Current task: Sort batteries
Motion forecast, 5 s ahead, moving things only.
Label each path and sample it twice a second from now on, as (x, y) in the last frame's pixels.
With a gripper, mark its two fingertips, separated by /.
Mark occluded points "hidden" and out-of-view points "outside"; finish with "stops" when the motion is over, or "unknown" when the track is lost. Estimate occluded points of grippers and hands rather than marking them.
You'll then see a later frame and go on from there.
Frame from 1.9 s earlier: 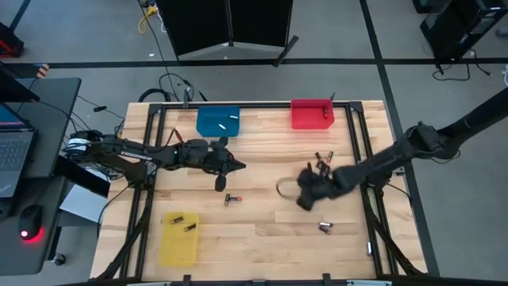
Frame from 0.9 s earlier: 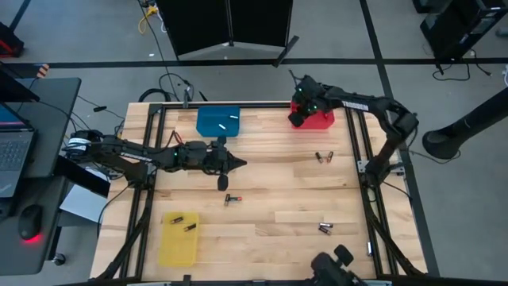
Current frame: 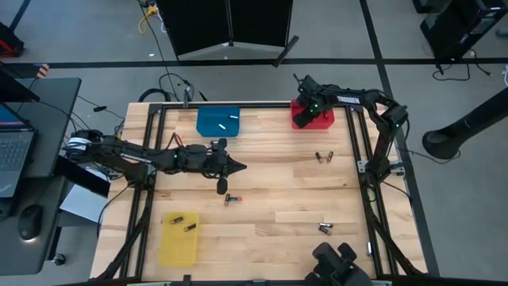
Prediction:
robot's left gripper: (247, 167)/(247, 167) (243, 169)/(243, 169) (227, 165)/(227, 165) (220, 152)/(220, 152) (222, 149)/(220, 155) (222, 150)/(220, 157) (221, 154)/(221, 155) (238, 158)/(238, 160) (232, 123)/(232, 125) (226, 119)/(227, 121) (226, 120)/(227, 121)
robot's right gripper: (305, 120)/(308, 117) (303, 113)/(308, 109) (292, 128)/(292, 127) (284, 148)/(284, 147) (283, 151)/(283, 151) (283, 151)/(283, 150) (282, 153)/(282, 152) (280, 167)/(281, 167) stops

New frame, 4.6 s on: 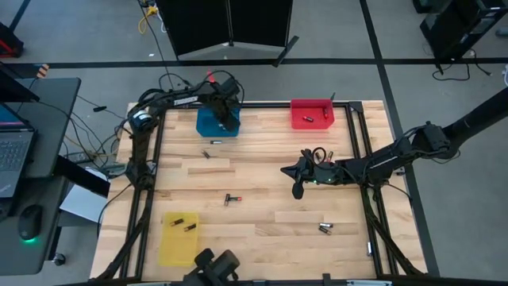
robot's left gripper: (227, 121)/(228, 122) (226, 120)/(228, 122) (229, 118)/(232, 122) (237, 116)/(239, 119) (238, 152)/(239, 155) (239, 170)/(239, 172) stops
robot's right gripper: (281, 170)/(281, 170) (281, 170)/(281, 170) (281, 170)/(281, 170) (282, 171)/(282, 170) (282, 171)/(282, 170) (284, 182)/(285, 181) (295, 194)/(296, 192) (335, 229)/(336, 227) (367, 245)/(367, 244) (371, 250)/(371, 249) (373, 250)/(373, 249)

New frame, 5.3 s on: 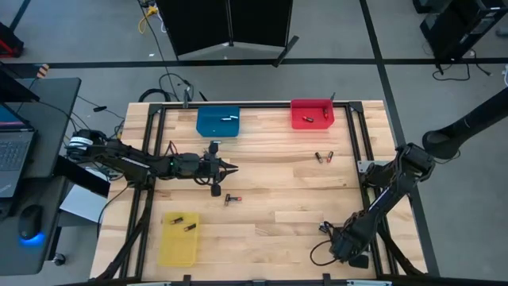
robot's right gripper: (365, 247)/(365, 247) (367, 248)/(368, 247) (373, 249)/(373, 249) (372, 247)/(372, 247) (360, 235)/(360, 235) (368, 236)/(368, 235) (369, 236)/(369, 236) (357, 233)/(357, 232) (352, 237)/(357, 235) (350, 232)/(355, 230) (349, 228)/(352, 227)

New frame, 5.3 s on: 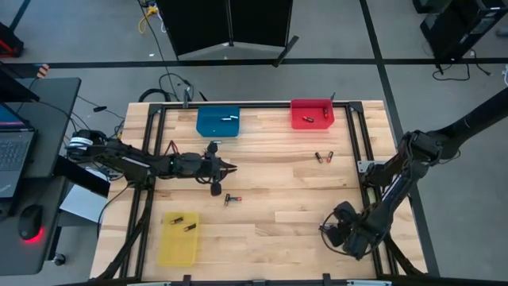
silver and black battery: (325, 227) hidden (267, 156) (259, 157) (259, 156) (259, 156) (249, 152) hidden hidden hidden hidden
robot's left gripper: (237, 167)/(237, 169) (240, 165)/(240, 165) (244, 162)/(244, 163) (256, 160)/(255, 166) (261, 159)/(260, 166) (260, 161)/(260, 163) (251, 154)/(251, 156) (216, 125)/(217, 126) (218, 121)/(219, 122) (221, 125)/(222, 127) (221, 122)/(224, 127)
robot's right gripper: (342, 229)/(345, 227) (304, 184)/(306, 182) (265, 157)/(266, 154) (257, 159)/(257, 156) (258, 159)/(257, 156) (258, 159)/(257, 155) (259, 152)/(259, 143) (261, 147)/(262, 142) (262, 147)/(262, 147) stops

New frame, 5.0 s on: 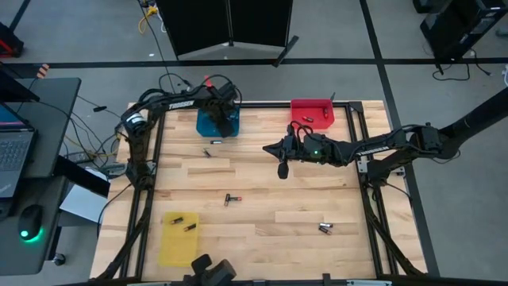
black and copper battery: hidden hidden (319, 157) (319, 157) hidden hidden (319, 157) (319, 157) (268, 156) (264, 163) (264, 167)
robot's left gripper: (221, 122)/(224, 127) (235, 119)/(238, 126) (244, 147)/(245, 154) (244, 153)/(245, 161) (245, 154)/(246, 162) (245, 156)/(245, 164) (244, 158)/(245, 166) (244, 161)/(244, 168) (243, 160)/(242, 168) (249, 166)/(248, 174) (262, 169)/(261, 177)
robot's right gripper: (263, 149)/(263, 148) (264, 159)/(265, 157) (280, 191)/(281, 189) (301, 211)/(302, 209) (318, 173)/(323, 169) (314, 155)/(320, 151) (314, 159)/(319, 155) (313, 158)/(316, 156) (275, 157)/(276, 155) (263, 164)/(263, 161) (263, 168)/(263, 165)

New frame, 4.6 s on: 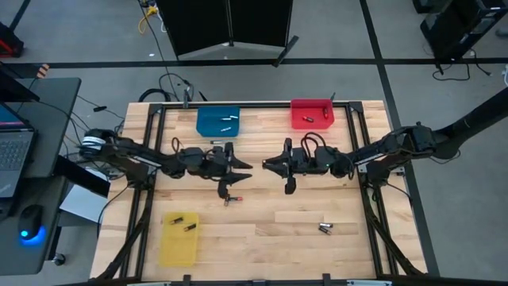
black and copper battery: (264, 164) (264, 167) (264, 168) (264, 172) (265, 172) (265, 172) (263, 171) (254, 170) hidden hidden hidden
robot's left gripper: (252, 167)/(252, 175) (263, 170)/(262, 178) (264, 169)/(263, 177) (264, 166)/(264, 173) (266, 171)/(264, 179) (272, 174)/(270, 181) (271, 175)/(271, 178) (247, 174)/(247, 177) (195, 201)/(195, 204) (176, 220)/(176, 223) (180, 229)/(180, 232)
robot's right gripper: (263, 165)/(263, 162) (264, 169)/(263, 166) (264, 171)/(264, 168) (264, 175)/(264, 172) (265, 174)/(264, 171) (265, 174)/(264, 171) (264, 174)/(264, 168) (267, 164)/(268, 153) stops

